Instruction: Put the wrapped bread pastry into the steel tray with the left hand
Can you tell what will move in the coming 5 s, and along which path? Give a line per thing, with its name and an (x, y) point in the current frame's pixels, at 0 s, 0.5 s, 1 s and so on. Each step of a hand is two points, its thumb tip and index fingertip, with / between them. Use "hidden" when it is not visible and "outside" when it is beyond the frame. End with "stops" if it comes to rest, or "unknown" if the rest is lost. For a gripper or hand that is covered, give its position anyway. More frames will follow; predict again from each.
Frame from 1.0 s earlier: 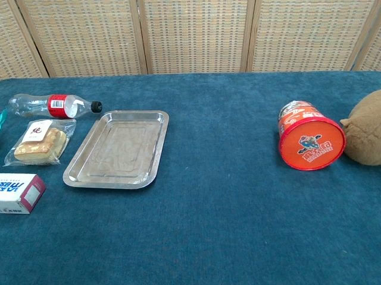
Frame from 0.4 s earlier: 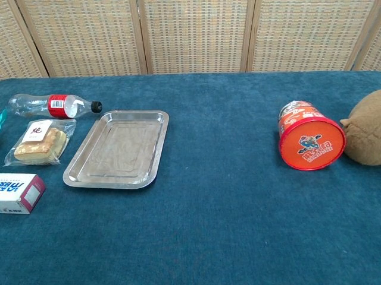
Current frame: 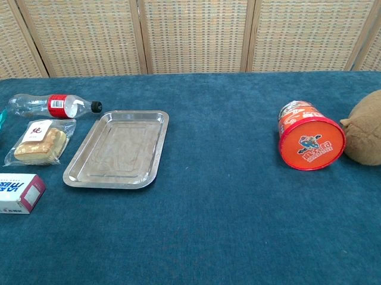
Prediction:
wrapped bread pastry: (40, 142) (40, 142) (40, 142) (41, 143) (40, 145) (35, 142) (38, 128) (69, 121) (107, 128) (122, 139) (128, 144)
left robot hand: outside outside (17, 137)/(35, 94) (39, 148)/(55, 108) (44, 153)/(58, 119) (42, 146)/(54, 123) (45, 130)/(56, 109) (76, 123)/(86, 101) (108, 128)/(119, 101) (109, 132)/(125, 90) (67, 121)/(88, 64)

